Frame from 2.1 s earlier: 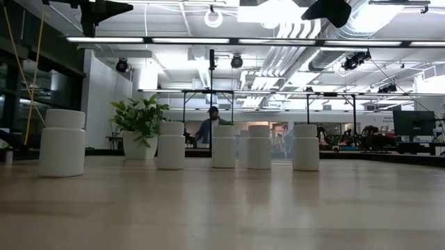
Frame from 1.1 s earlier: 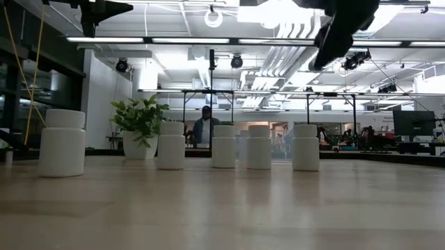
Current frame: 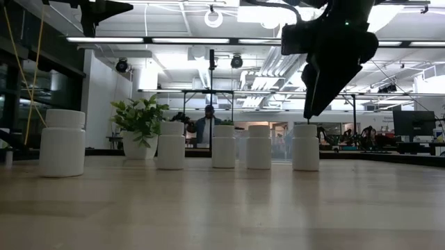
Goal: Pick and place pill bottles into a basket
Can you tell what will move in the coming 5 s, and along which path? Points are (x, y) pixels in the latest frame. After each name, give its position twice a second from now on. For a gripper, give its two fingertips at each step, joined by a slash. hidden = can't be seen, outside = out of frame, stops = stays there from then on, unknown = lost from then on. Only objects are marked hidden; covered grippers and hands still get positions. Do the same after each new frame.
white pill bottle: (305, 148) (305, 148) (305, 148) (305, 148) (305, 148) (305, 148) (305, 148) (305, 148) (305, 148) (311, 138) (313, 123)
robot's right gripper: (314, 115)/(307, 118) (308, 139)/(302, 137) (302, 142)/(297, 140) (305, 143)/(299, 141) (306, 143)/(300, 141) (305, 142)/(300, 141) (304, 142)/(300, 141) (302, 141)/(300, 140) (303, 141)/(300, 140) (309, 134)/(306, 134) (306, 110)/(304, 114)

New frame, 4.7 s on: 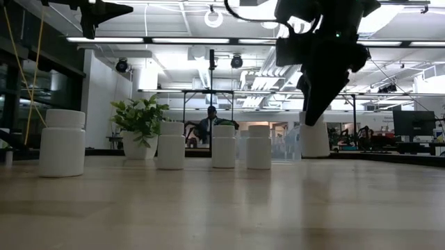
white pill bottle: (314, 135) (312, 115) (302, 92) (263, 28) hidden hidden hidden hidden (304, 60) (296, 69) (282, 84)
robot's right gripper: (309, 124)/(306, 126) (307, 105)/(305, 110) (296, 79)/(297, 88) (265, 10)/(265, 29) outside outside outside outside (286, 19)/(285, 38) (300, 69)/(301, 78) (289, 80)/(293, 85)

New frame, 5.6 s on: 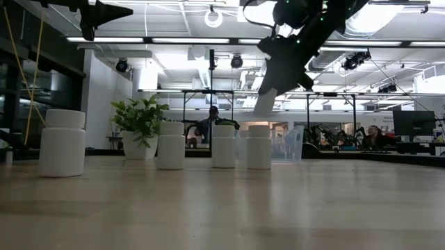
white pill bottle: (266, 101) (271, 121) (272, 132) (270, 135) (272, 142) (273, 147) stops
robot's right gripper: (260, 94)/(267, 98) (264, 108)/(270, 110) (268, 130)/(273, 131) (264, 129)/(270, 130) (267, 138)/(272, 139) (266, 138)/(272, 140) (265, 138)/(273, 140) (262, 114)/(270, 116) (259, 88)/(265, 93) (256, 31)/(256, 47) outside/(274, 20)

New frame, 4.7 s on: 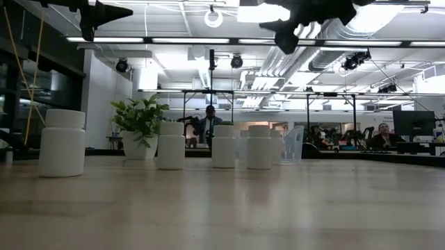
robot's right gripper: (264, 3)/(259, 24) (300, 18)/(293, 40) (318, 53)/(307, 67) (308, 88)/(300, 98) (282, 84)/(275, 96) (260, 113)/(259, 118) (254, 136)/(255, 136) stops

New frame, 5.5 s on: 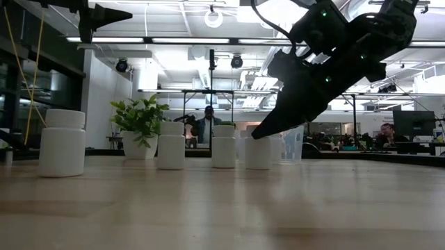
white pill bottle: (257, 147) (257, 122) (257, 96) (258, 68) (255, 12) hidden hidden hidden (265, 49) (276, 92) (282, 106)
robot's right gripper: (254, 136)/(255, 136) (248, 125)/(250, 127) (255, 98)/(256, 102) (258, 55)/(259, 63) outside/(260, 7) outside outside outside (268, 36)/(265, 45) (274, 81)/(275, 86) (282, 99)/(284, 102)

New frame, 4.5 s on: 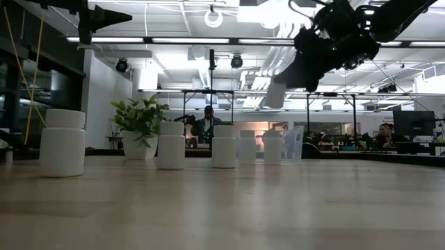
white pill bottle: (276, 92) (282, 106) (285, 119) (270, 127) (264, 137) (262, 144) stops
robot's right gripper: (274, 81)/(275, 86) (282, 99)/(284, 102) (283, 113)/(285, 114) (266, 116)/(268, 118) (257, 125)/(260, 126) (257, 132)/(260, 133) (256, 131)/(261, 133) (252, 116)/(257, 120) (255, 66)/(257, 77) (290, 35)/(288, 49) (314, 61)/(308, 76)

